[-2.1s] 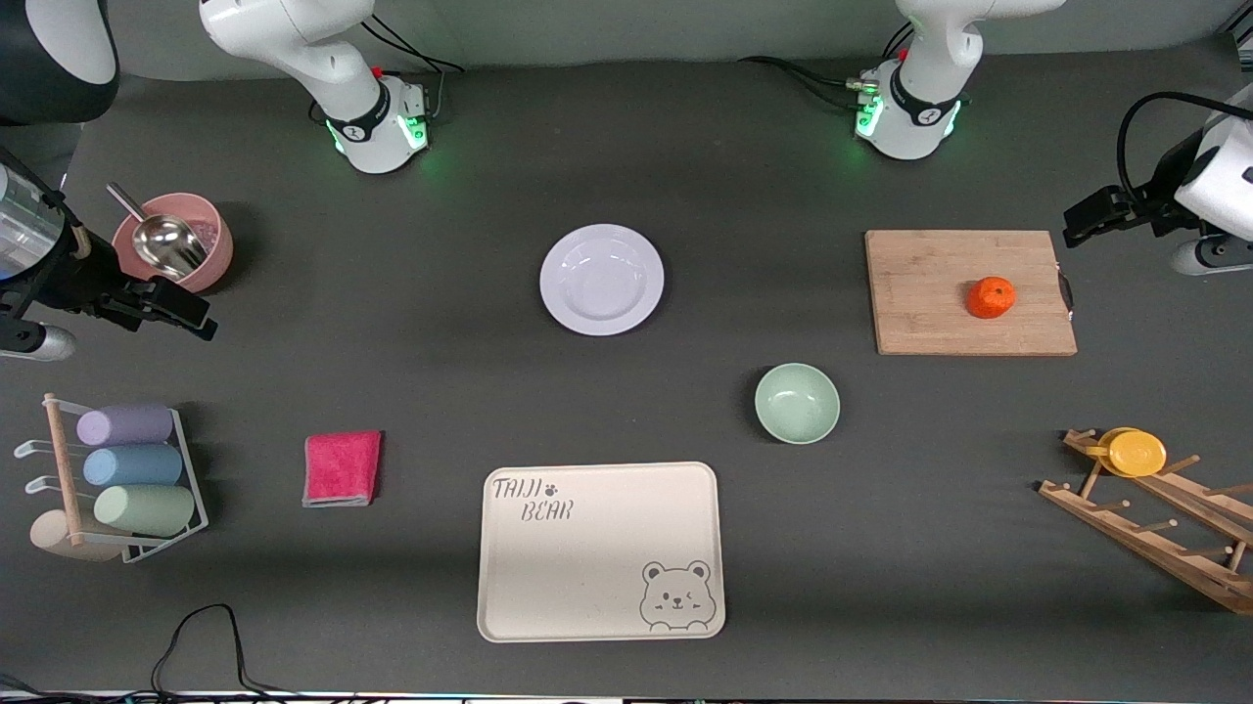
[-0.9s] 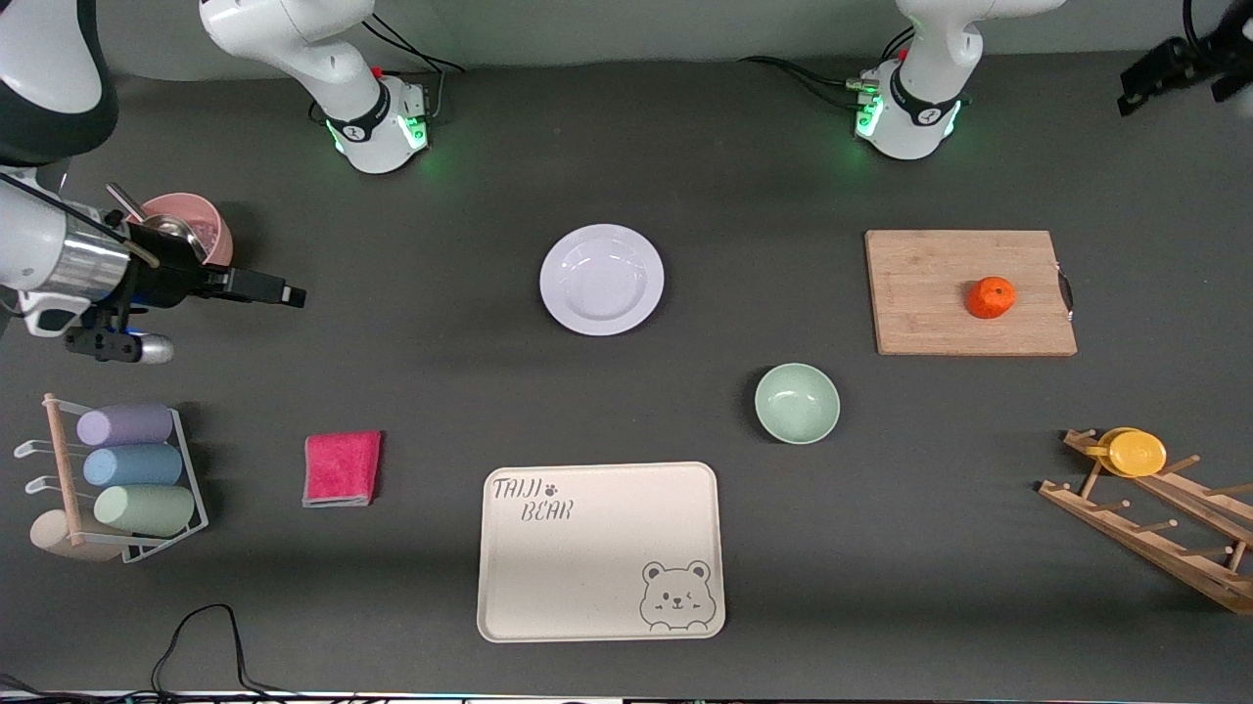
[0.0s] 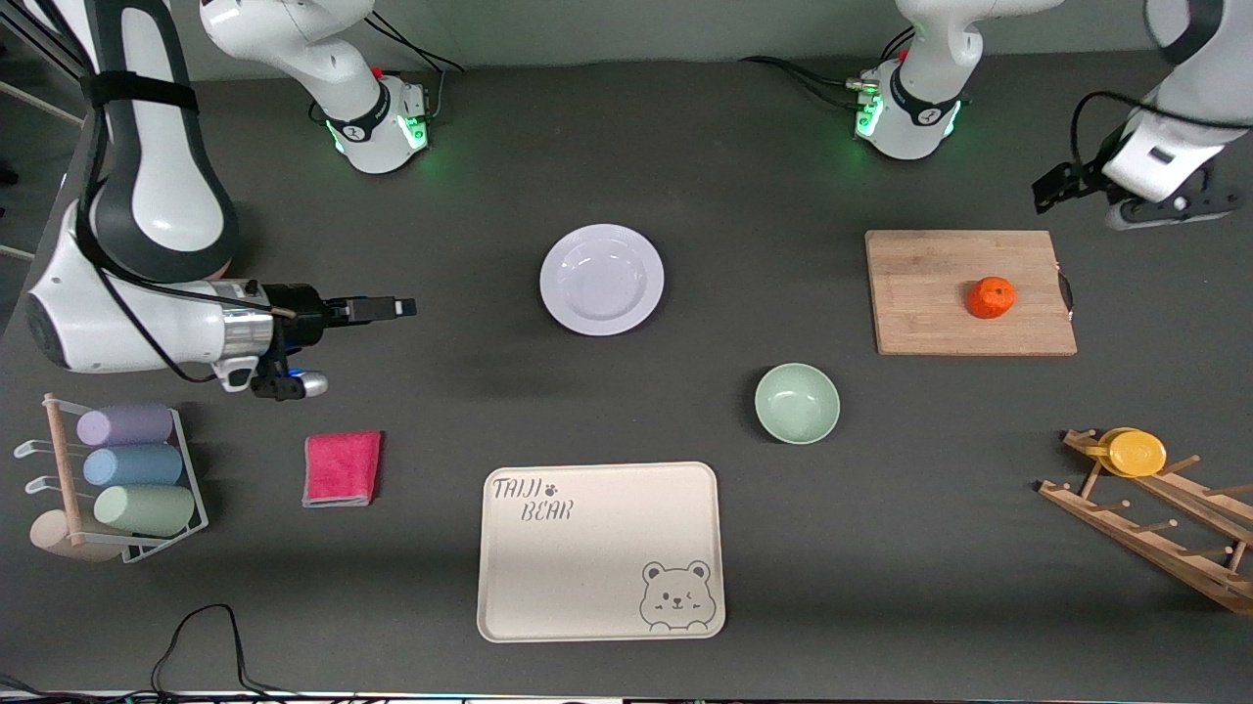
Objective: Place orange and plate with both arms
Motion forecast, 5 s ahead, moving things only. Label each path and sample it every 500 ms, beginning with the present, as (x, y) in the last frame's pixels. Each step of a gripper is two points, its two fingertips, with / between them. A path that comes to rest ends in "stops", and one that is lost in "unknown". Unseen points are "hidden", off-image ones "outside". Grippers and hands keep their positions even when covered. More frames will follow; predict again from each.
orange: (993, 297) (993, 297) (993, 297) (993, 297) (997, 300) (1006, 300) (1056, 264) (1021, 224) (995, 194) hidden hidden
robot's left gripper: (1039, 209)/(1105, 201) (996, 269)/(1052, 262) (979, 298)/(1031, 291) (975, 304)/(1025, 296) (981, 305)/(1017, 299) (990, 308)/(1025, 303) (1068, 262)/(1113, 255) (1112, 175)/(1172, 170) (899, 211)/(951, 200) (685, 253)/(728, 240) (603, 277)/(639, 266)
robot's right gripper: (378, 310)/(415, 306) (401, 304)/(434, 300) (400, 306)/(431, 303) (400, 307)/(430, 304) (400, 306)/(431, 303) (410, 305)/(434, 299) (425, 306)/(443, 296) (446, 304)/(461, 290) (467, 297)/(483, 282) (482, 294)/(496, 278) (490, 295)/(505, 278)

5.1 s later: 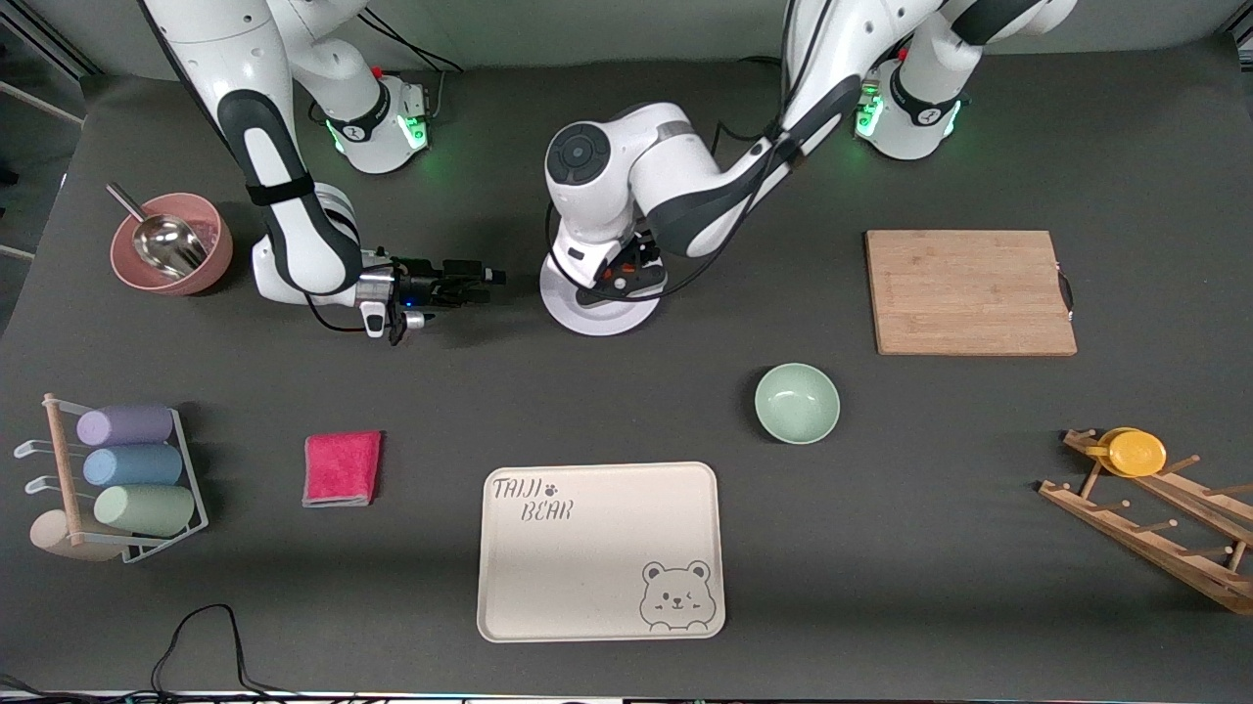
lavender plate: (601, 280) (601, 280) (601, 280) (601, 280) (601, 280) (601, 280) (602, 280) (603, 280) (605, 280) (607, 286) (612, 303)
robot's left gripper: (599, 280)/(635, 269) (586, 279)/(619, 269) (588, 283)/(620, 273) (586, 296)/(633, 279) (712, 338)/(774, 320) (1009, 341)/(1090, 326) (1101, 295)/(1188, 279) (1092, 261)/(1178, 245) (1113, 225)/(1203, 206) (1090, 240)/(1175, 224) (1080, 251)/(1162, 237)
robot's right gripper: (491, 295)/(506, 278) (492, 293)/(508, 277) (504, 292)/(519, 276) (510, 291)/(525, 275) (525, 288)/(541, 272) (535, 289)/(551, 273) (545, 292)/(558, 278) (554, 287)/(556, 285) (555, 288)/(557, 286) (556, 293)/(558, 291) (564, 305)/(565, 304)

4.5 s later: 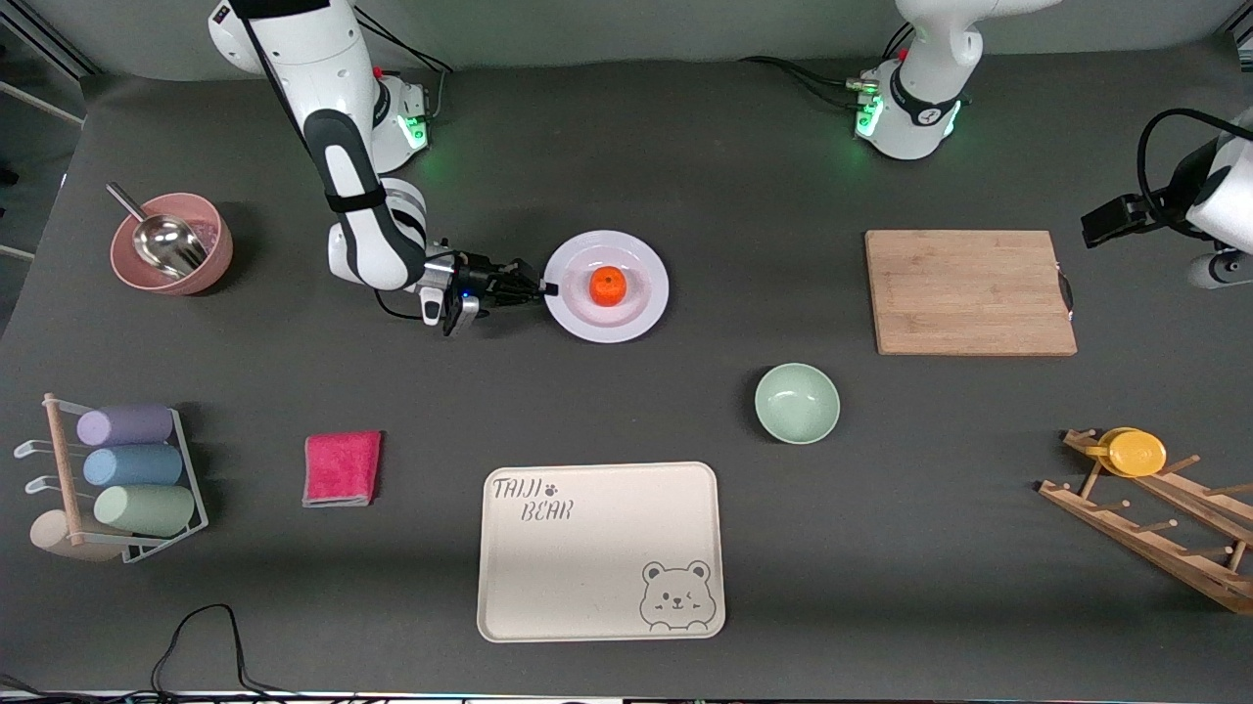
orange: (607, 286) (612, 301) (618, 314) (639, 356) (637, 439) (639, 508) (635, 534) (636, 531) stops
lavender plate: (607, 286) (611, 302) (616, 316) (622, 356) (614, 437) (616, 508) (613, 532) stops
robot's left gripper: (1091, 239)/(1176, 223) (1079, 252)/(1161, 238) (1084, 250)/(1166, 236) (1080, 250)/(1162, 236) (1077, 250)/(1159, 236) (1076, 250)/(1157, 236) (1076, 250)/(1157, 237) (1074, 250)/(1155, 237) stops
robot's right gripper: (556, 292)/(558, 290) (564, 304)/(565, 303) (566, 315)/(567, 314) (566, 348)/(566, 347) (555, 432)/(555, 431) (559, 509)/(559, 509) (554, 532)/(555, 532) (559, 529)/(560, 529) (559, 527)/(559, 527) (554, 526)/(557, 525) (537, 534)/(555, 526)

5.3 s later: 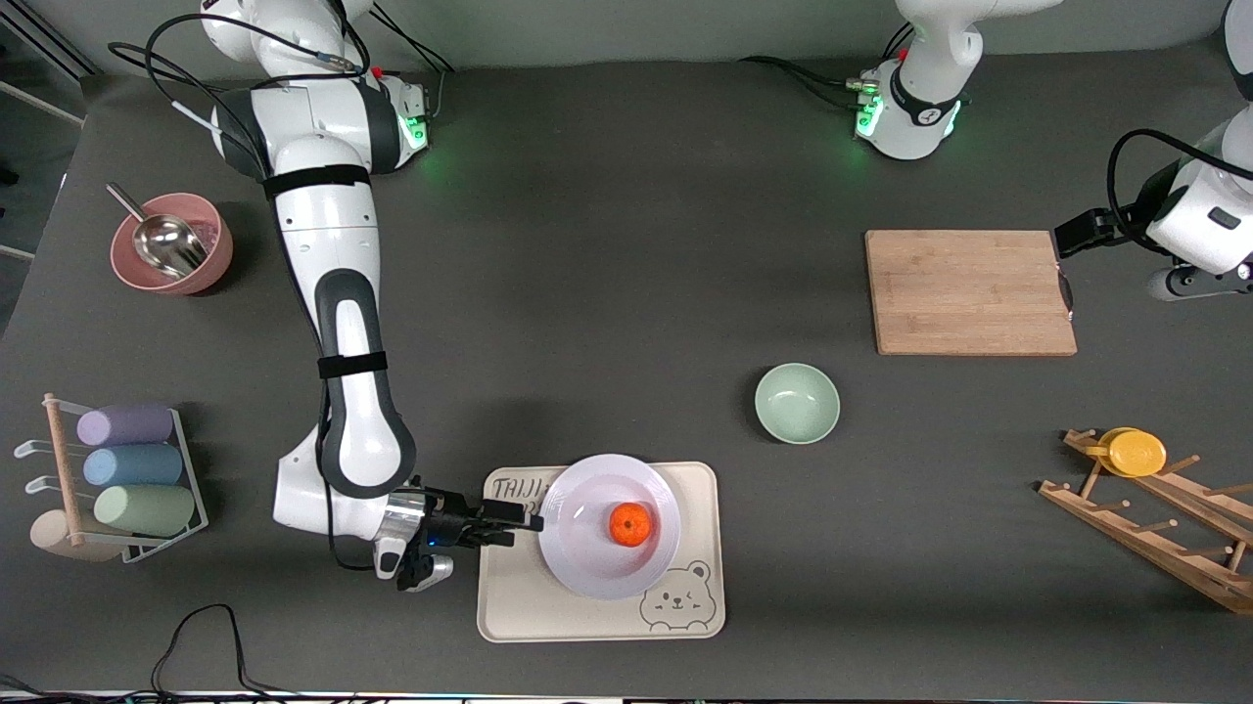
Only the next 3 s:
robot's left gripper: (1064, 250)/(1145, 238) (1053, 250)/(1134, 240) (1056, 242)/(1138, 233) (1066, 248)/(1146, 238) (1064, 242)/(1144, 232) (1065, 234)/(1146, 225) (1072, 224)/(1154, 213)
robot's right gripper: (514, 540)/(541, 526) (453, 556)/(493, 535) (352, 515)/(402, 489) (254, 432)/(316, 411) (212, 353)/(282, 335) (204, 295)/(272, 282) (140, 258)/(218, 248)

